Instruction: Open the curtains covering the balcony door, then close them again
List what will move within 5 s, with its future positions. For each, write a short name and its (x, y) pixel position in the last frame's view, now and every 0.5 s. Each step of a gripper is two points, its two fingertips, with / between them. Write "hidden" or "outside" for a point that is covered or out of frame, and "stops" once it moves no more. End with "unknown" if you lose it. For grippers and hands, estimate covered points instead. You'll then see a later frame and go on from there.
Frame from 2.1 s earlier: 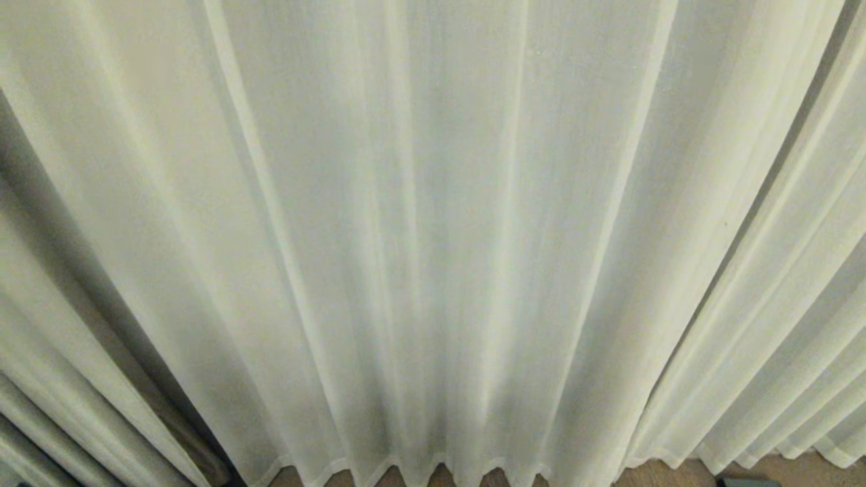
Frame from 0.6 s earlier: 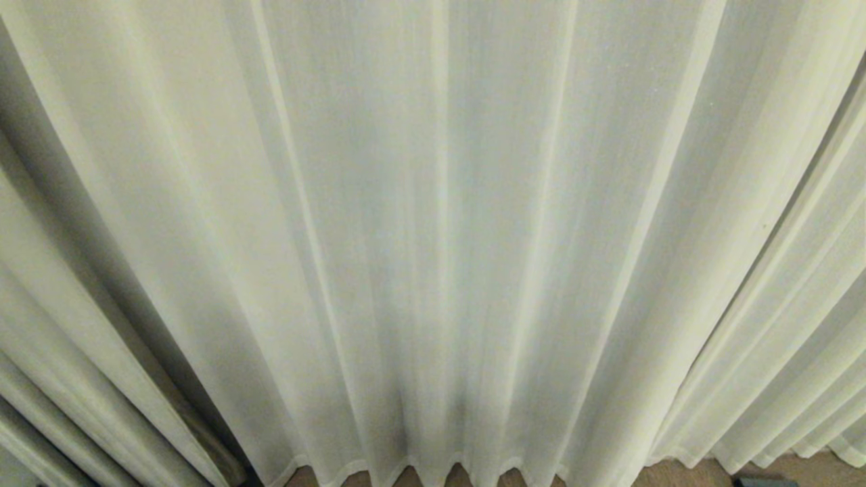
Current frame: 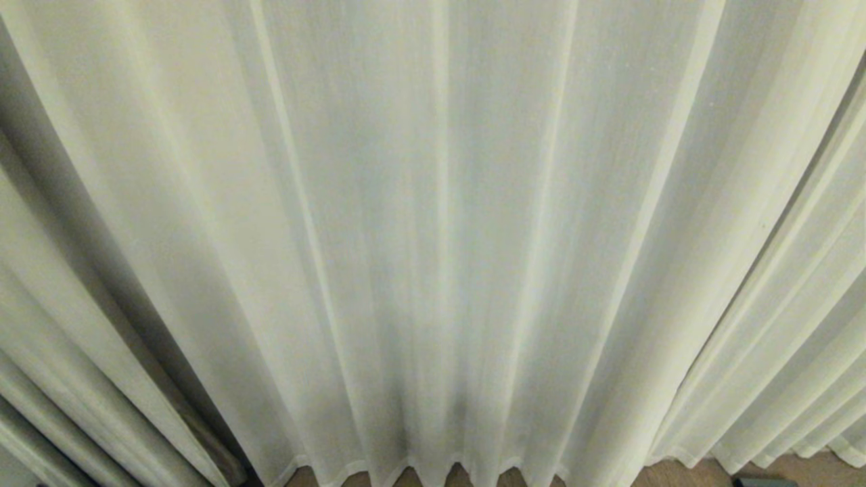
left gripper: outside outside outside outside (12, 142)/(0, 146) (10, 151)/(0, 154) (31, 160)/(17, 163) (54, 167)/(35, 171) (51, 168)/(31, 171) (37, 161)/(14, 166) (16, 155)/(0, 161)

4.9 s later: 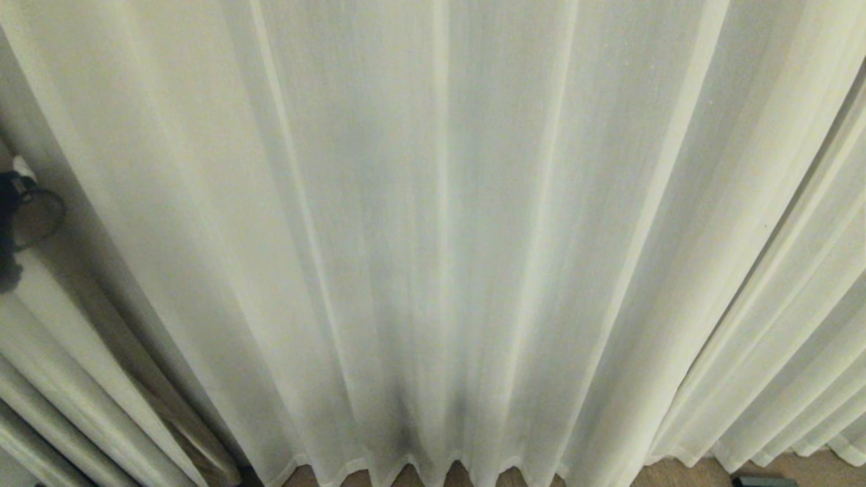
beige blackout curtain: (76, 365) (76, 365) (76, 365) (76, 365) (81, 361) (81, 356) (82, 350) (86, 333) (96, 311) (109, 296) (122, 281)
left gripper: (18, 157)/(0, 162) (4, 145)/(0, 152) (4, 162)/(0, 166) (46, 167)/(7, 169) (53, 169)/(11, 172) (44, 168)/(12, 170) (37, 164)/(15, 166) (41, 135)/(31, 136) (63, 96)/(54, 97) (111, 83)/(101, 84) (159, 70)/(148, 71)

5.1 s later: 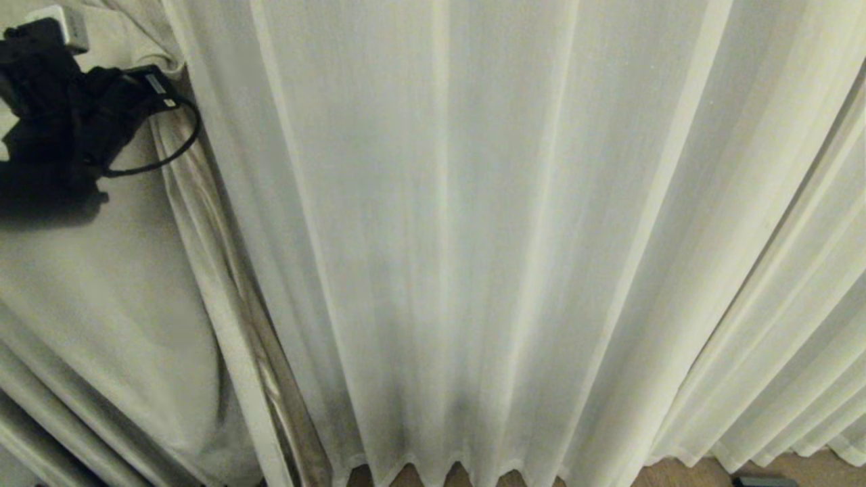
beige blackout curtain: (126, 277) (145, 266) (160, 260) (171, 258) (184, 258) (193, 258) (195, 258) (193, 261) (158, 275) (137, 281) (132, 278)
left gripper: (172, 66)/(161, 68) (230, 65)/(219, 68) (277, 67)/(265, 71) (310, 77)/(298, 80) (338, 83)/(326, 86) (360, 90)/(347, 93) (364, 96)/(350, 99) (355, 99)/(340, 101) (263, 102)/(245, 106) (201, 114)/(168, 119) (175, 129)/(123, 137)

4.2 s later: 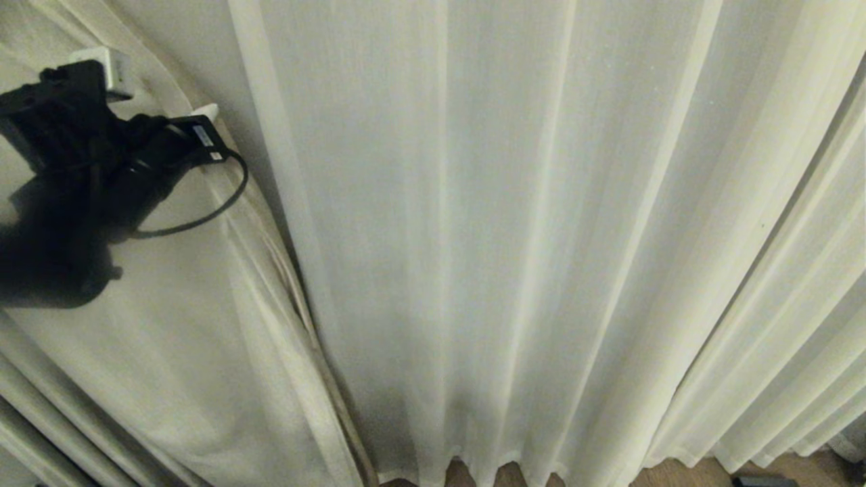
beige blackout curtain: (139, 283) (135, 280) (130, 277) (141, 268) (186, 253) (227, 245) (257, 242) (284, 239) (310, 235) (342, 234) (367, 232)
beige blackout curtain: hidden hidden hidden (842, 461) (841, 458) (835, 450) (825, 434) (814, 413) (804, 392) (799, 378) (794, 364)
left gripper: (216, 104)/(195, 108) (191, 120)/(150, 126) (165, 136)/(104, 144) (136, 166)/(58, 178) (111, 216)/(31, 228) (82, 259)/(41, 262) (66, 322)/(54, 318) (69, 400)/(57, 394) (72, 479)/(60, 471) outside outside

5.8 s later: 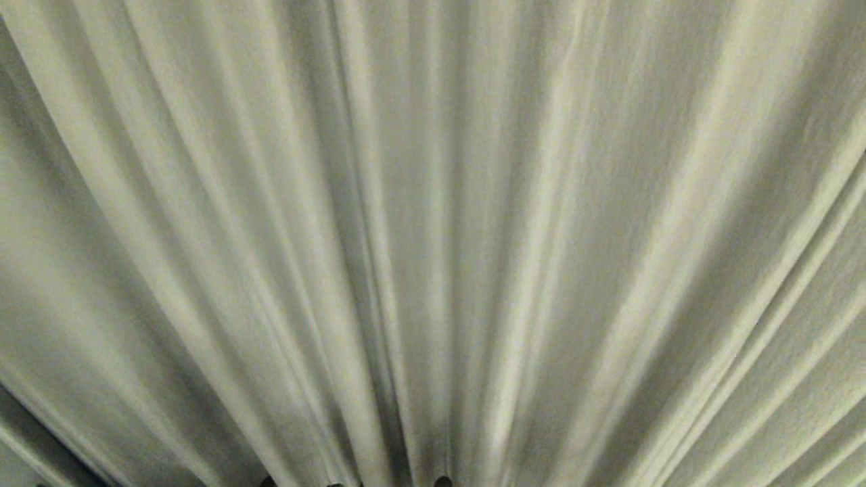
beige blackout curtain: (394, 231) (400, 231) (396, 231) (382, 232) (363, 232) (345, 233) (316, 235) (286, 238) (265, 240) (245, 242) (230, 243)
beige blackout curtain: (798, 380) (803, 393) (803, 390) (792, 363) (777, 326) (763, 289) (739, 272) (715, 255) (696, 251) (677, 246) (663, 243)

